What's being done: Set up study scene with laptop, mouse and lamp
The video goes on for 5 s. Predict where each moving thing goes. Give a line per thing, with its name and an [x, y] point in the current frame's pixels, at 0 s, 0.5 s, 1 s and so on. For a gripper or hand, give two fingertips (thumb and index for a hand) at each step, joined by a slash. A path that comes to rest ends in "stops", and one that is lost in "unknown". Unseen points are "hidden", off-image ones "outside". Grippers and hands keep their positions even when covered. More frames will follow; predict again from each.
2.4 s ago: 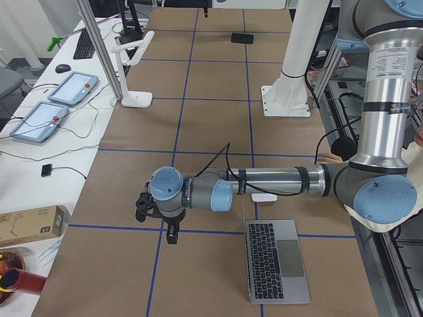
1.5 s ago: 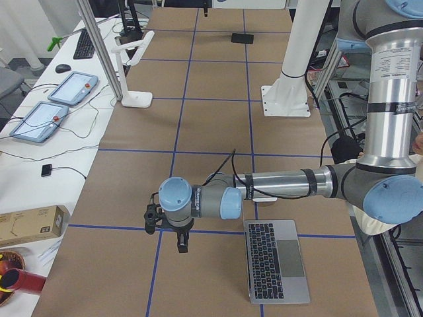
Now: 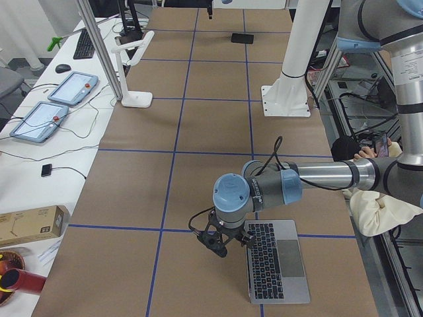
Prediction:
grey laptop: [275, 260] [275, 260] [275, 260] [275, 260] [269, 262] [258, 257] [237, 240] [216, 217] [195, 194] [187, 167] [180, 140]
human hand on the left: [370, 149]/[362, 147] [371, 149]/[363, 148] [371, 150]/[362, 148] [370, 151]/[362, 149] [369, 151]/[360, 149] [368, 151]/[359, 149] [366, 152]/[357, 149] outside outside outside [362, 154]/[354, 150]
robot's left gripper: [241, 244]/[219, 228] [252, 244]/[228, 232] [259, 253]/[234, 242] [257, 262]/[234, 253] [244, 255]/[237, 253] [233, 242]/[230, 241] [220, 221]/[218, 221] [197, 203]/[196, 203] [176, 173]/[175, 173] [164, 141]/[162, 141] [162, 116]/[160, 115]
robot's right gripper: [212, 20]/[210, 13] [212, 20]/[210, 13] [212, 20]/[211, 14] [212, 20]/[210, 13] [213, 19]/[211, 13] [213, 19]/[211, 13] [213, 19]/[211, 13] [215, 20]/[213, 14] [217, 20]/[215, 14] [220, 20]/[219, 14] [221, 21]/[220, 15]

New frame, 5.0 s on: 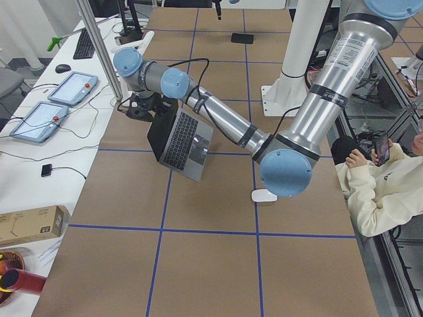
grey laptop: [180, 140] [184, 130] [188, 120] [187, 113] [181, 108] [176, 106] [170, 104] stops
human hand on the left: [362, 154]/[354, 150] [362, 154]/[353, 150] [362, 154]/[353, 150] [362, 155]/[353, 151] [362, 155]/[354, 151] [362, 155]/[354, 151] [362, 155]/[354, 151] [363, 154]/[354, 150] [365, 150]/[356, 148] [367, 147]/[358, 145] [362, 141]/[354, 137]
human hand on the right: [390, 140]/[373, 150] [390, 140]/[373, 150] [390, 140]/[373, 150] [390, 140]/[373, 150] [391, 140]/[373, 150] [391, 140]/[373, 150] [391, 140]/[373, 150] [389, 139]/[372, 148] [385, 136]/[369, 145] [382, 133]/[366, 142] [374, 125]/[359, 132]
robot's left gripper: [162, 116]/[160, 115] [163, 99]/[162, 99] [169, 93]/[168, 93] [171, 87]/[170, 86] [165, 85]/[164, 85] [159, 83]/[158, 83] [156, 85]/[155, 84] [155, 83]/[153, 82] [165, 83]/[151, 75] [175, 89]/[161, 78] [173, 103]/[160, 90]

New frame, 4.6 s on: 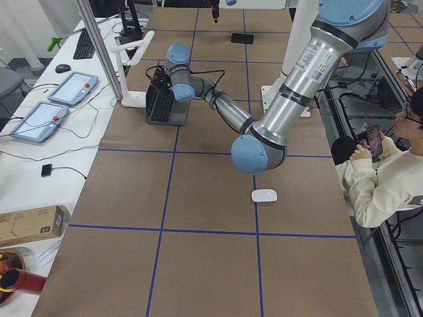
black mouse pad: [242, 38] [242, 38] [242, 38] [242, 38] [242, 38] [242, 38] [242, 38] [242, 38] [241, 38] [239, 38] [233, 38]
human hand on the left: [368, 147]/[358, 145] [360, 139]/[353, 135] [353, 132]/[348, 126] [350, 130]/[346, 124] [347, 130]/[343, 124] [347, 130]/[344, 124] [353, 131]/[348, 124] outside outside outside outside
human hand on the right: [381, 133]/[366, 141] [372, 123]/[358, 130] [363, 113]/[350, 119] [360, 112]/[346, 118] [358, 112]/[344, 118] [359, 112]/[345, 117] [366, 111]/[349, 116] [373, 111]/[355, 116] [376, 108]/[358, 112] [374, 102]/[355, 102] [381, 104]/[362, 101]
robot's left gripper: [175, 92]/[161, 80] [172, 105]/[160, 91] [176, 114]/[166, 98] [178, 112]/[169, 94] [179, 111]/[170, 94] [180, 111]/[171, 93] [180, 110]/[171, 93] [180, 110]/[171, 93] [180, 110]/[171, 93] [180, 110]/[171, 93] [178, 113]/[170, 95]
robot's right gripper: [218, 23]/[219, 18] [222, 28]/[223, 23] [231, 35]/[232, 30] [236, 38]/[236, 33] [239, 38]/[239, 33] [240, 38]/[240, 32] [240, 38]/[240, 33] [240, 38]/[240, 34] [241, 39]/[241, 36] [240, 37]/[240, 37] [234, 35]/[234, 34]

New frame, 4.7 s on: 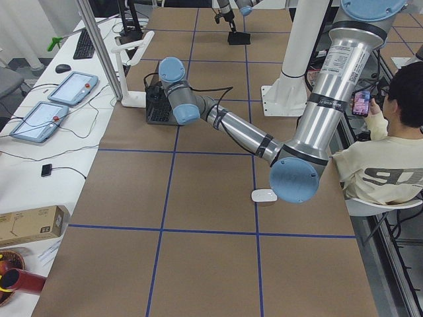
black mouse pad: [239, 38] [227, 37] [213, 33] [204, 34] [199, 39] [194, 44] [190, 52] [187, 59] [184, 67] [185, 72] [186, 78]
human hand on the right: [373, 100]/[354, 98] [388, 107]/[369, 105] [393, 110]/[376, 107] outside outside outside outside outside outside outside outside
robot's left gripper: [180, 110]/[171, 93] [175, 119]/[168, 100] [166, 144]/[160, 124] [151, 183]/[149, 161] [159, 220]/[163, 198] [168, 232]/[174, 210] [171, 235]/[178, 213] [172, 236]/[178, 214] [172, 237]/[178, 214] [171, 236]/[177, 214] [182, 227]/[184, 205]
robot's right gripper: [238, 36]/[238, 36] [229, 33]/[229, 33] [213, 29]/[213, 29] [201, 26]/[201, 26] [195, 31]/[195, 30] [192, 40]/[192, 40] [186, 47]/[186, 47] [183, 48]/[183, 47] [181, 48]/[182, 45] [181, 50]/[184, 41] [194, 46]/[195, 37]

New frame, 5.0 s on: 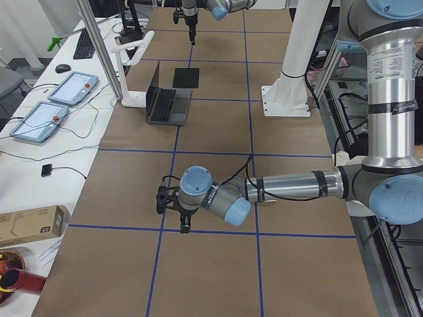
robot's left gripper: [182, 227]/[184, 205] [205, 223]/[201, 201] [223, 217]/[216, 196] [231, 210]/[226, 190] [237, 204]/[233, 185] [244, 203]/[240, 185] [251, 204]/[248, 186] [255, 204]/[253, 187] [260, 206]/[258, 189] [262, 207]/[260, 191] [262, 205]/[261, 192]
robot's right gripper: [194, 46]/[195, 37] [204, 42]/[204, 33] [213, 34]/[211, 26] [216, 30]/[213, 22] stops

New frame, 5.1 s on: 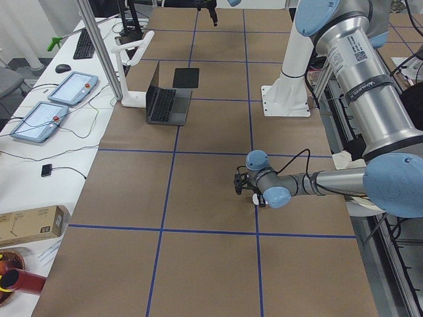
white computer mouse: [264, 198] [264, 198] [259, 188] [243, 163] [228, 139] [214, 115] [202, 92] [197, 76] [192, 70] [186, 72] [180, 79]
robot's left gripper: [262, 205]/[261, 192] [262, 204]/[261, 193] [260, 199]/[259, 188] [248, 177]/[248, 166] [225, 144]/[225, 133] [210, 115]/[209, 105] [200, 93]/[199, 84] [196, 80]/[195, 72] [191, 73]/[190, 65] [185, 74]/[184, 66] [185, 72]/[185, 59]

